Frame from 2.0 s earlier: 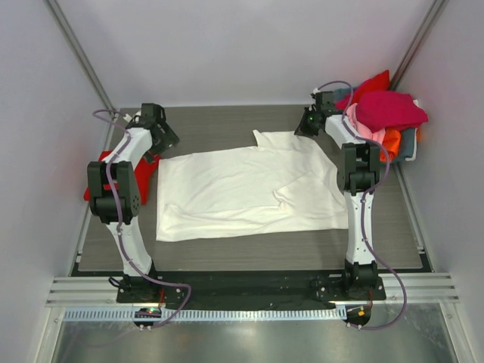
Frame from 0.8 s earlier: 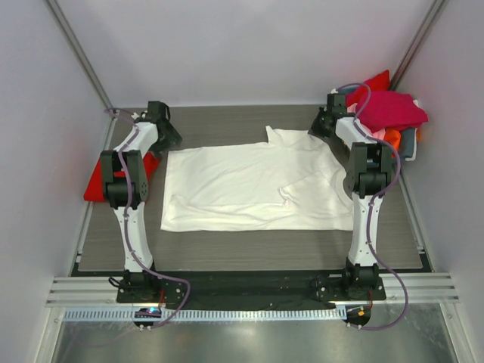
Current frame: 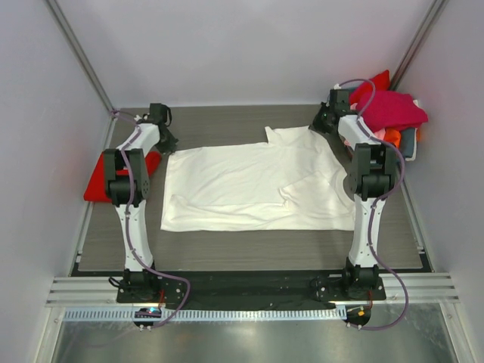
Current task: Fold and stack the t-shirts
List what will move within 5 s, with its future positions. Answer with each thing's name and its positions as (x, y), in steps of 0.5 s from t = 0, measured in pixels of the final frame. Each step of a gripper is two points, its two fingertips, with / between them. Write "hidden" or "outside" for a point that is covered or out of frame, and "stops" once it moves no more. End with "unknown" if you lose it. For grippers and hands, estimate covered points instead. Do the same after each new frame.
white t-shirt: (263, 184) (263, 184) (262, 184) (262, 184) (259, 188) (259, 197) (260, 199) stops
robot's left gripper: (173, 152)/(173, 152) (170, 153)/(170, 153) (168, 147)/(168, 147) (167, 153)/(167, 153) (164, 158)/(164, 158) (161, 168)/(161, 168) (159, 178)/(159, 178) (159, 185)/(159, 185) (152, 190)/(164, 177) (176, 176)/(188, 168) (217, 171)/(230, 166)
robot's right gripper: (311, 128)/(311, 128) (312, 128)/(312, 128) (317, 125)/(317, 125) (317, 131)/(317, 131) (319, 141)/(319, 141) (322, 159)/(322, 159) (327, 176)/(327, 176) (327, 191)/(330, 194) (325, 184)/(336, 192) (313, 170)/(325, 177) (297, 173)/(310, 177)

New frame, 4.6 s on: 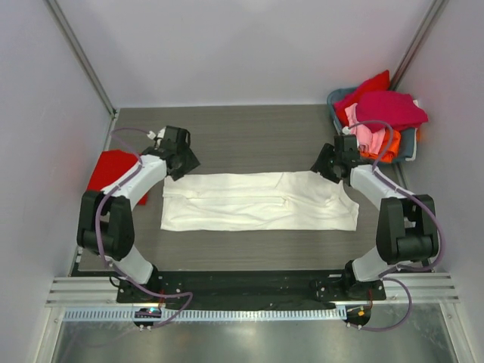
robot's left gripper: (185, 174)/(197, 166) (224, 172)/(236, 167) (240, 170)/(251, 166) (245, 166)/(256, 163) (271, 171)/(271, 171) (269, 179)/(269, 179) (266, 179)/(266, 179) stops
robot's right gripper: (312, 169)/(323, 175) (296, 175)/(309, 178) (299, 182)/(305, 183) (300, 181)/(308, 182) (294, 173)/(301, 174) (294, 177)/(299, 178) (296, 177)/(296, 177) (297, 186)/(297, 186) (295, 210)/(295, 210) (292, 213)/(304, 216) (308, 201)/(317, 203)

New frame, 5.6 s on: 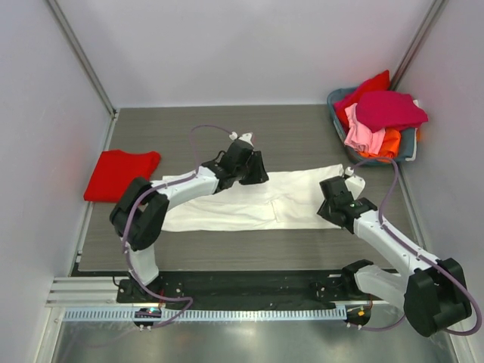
robot's left gripper: (259, 179)/(268, 178) (272, 211)/(280, 210) (274, 218)/(281, 216) (276, 218)/(282, 217) (277, 220)/(281, 219) (279, 219)/(279, 219) (277, 217)/(277, 217) (274, 216)/(274, 216) (273, 214)/(273, 214) (269, 212)/(269, 212) (261, 213)/(265, 212)
robot's right gripper: (324, 212)/(331, 216) (327, 218)/(331, 221) (329, 217)/(329, 217) (328, 218)/(328, 218) (328, 218)/(328, 218) (328, 219)/(328, 219) (323, 225)/(323, 225) (323, 226)/(323, 226) (317, 229)/(317, 230) (316, 225)/(320, 228) (317, 224)/(318, 225)

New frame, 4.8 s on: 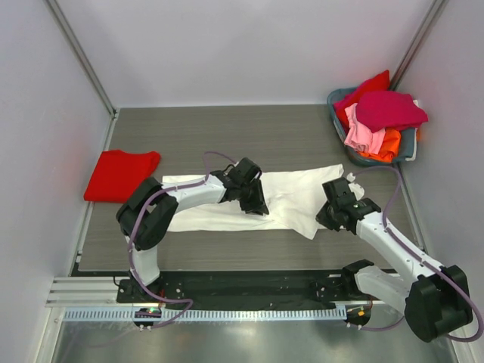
white t-shirt: (260, 201) (260, 201) (260, 201) (260, 201) (260, 199) (261, 195) (261, 189) (259, 189) (257, 193) stops
robot's left gripper: (264, 214)/(268, 212) (251, 197)/(255, 195) (226, 179)/(229, 178) (195, 173)/(198, 172) (187, 186)/(189, 185) (186, 187)/(188, 186) (191, 197)/(192, 197) (210, 233)/(211, 232) (237, 251)/(238, 251) (245, 256)/(248, 255) (215, 215)/(221, 210)
robot's right gripper: (319, 221)/(320, 221) (315, 231)/(315, 231) (319, 222)/(319, 222) (313, 199)/(313, 199) (308, 183)/(308, 183) (307, 177)/(307, 177) (300, 158)/(300, 158) (278, 140)/(278, 140) (245, 144)/(245, 144) (233, 144)/(238, 145) (247, 128)/(255, 129)

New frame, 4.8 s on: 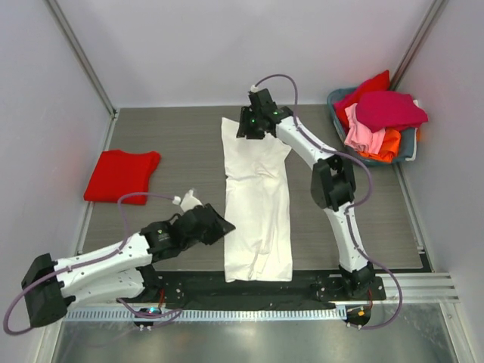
robot's left gripper: (229, 230)/(233, 226) (205, 189)/(213, 180) (210, 145)/(218, 136) (221, 138)/(226, 131) (226, 124)/(226, 123) (219, 127)/(227, 114) (223, 155)/(233, 147) (223, 220)/(235, 212) (226, 226)/(238, 219) (223, 225)/(237, 217) (220, 230)/(233, 223)
robot's right gripper: (237, 137)/(246, 138) (272, 132)/(283, 135) (277, 131)/(287, 135) (275, 129)/(281, 133) (280, 127)/(280, 127) (280, 125)/(288, 131) (259, 178)/(259, 178) (248, 240)/(248, 240) (253, 252)/(253, 252) (260, 253)/(264, 252) (247, 259)/(254, 257)

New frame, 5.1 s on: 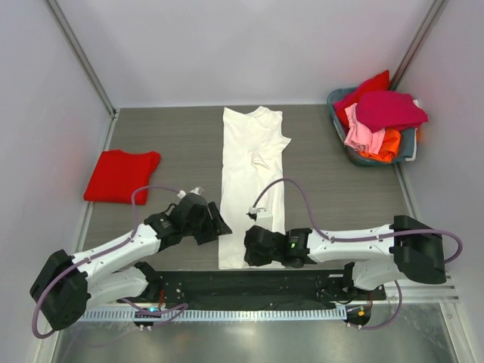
white t-shirt: (253, 188) (253, 188) (253, 188) (253, 188) (253, 188) (253, 188) (253, 187) (254, 176) (255, 165) (255, 161) (254, 159)
robot's left gripper: (218, 237)/(231, 231) (220, 250)/(231, 244) (214, 254)/(226, 249) (215, 261)/(222, 258) (218, 262)/(221, 260) (218, 263)/(221, 261) (220, 262)/(220, 262) (224, 221)/(224, 221) (226, 180)/(226, 180) (224, 165)/(224, 165) (226, 160)/(226, 160)
robot's right gripper: (246, 258)/(250, 257) (248, 265)/(249, 265) (251, 264)/(258, 263) (277, 263)/(287, 263) (284, 257)/(293, 258) (285, 263)/(290, 263) (287, 260)/(287, 260) (291, 213)/(291, 213) (289, 179)/(289, 179) (288, 162)/(288, 162) (285, 155)/(285, 155)

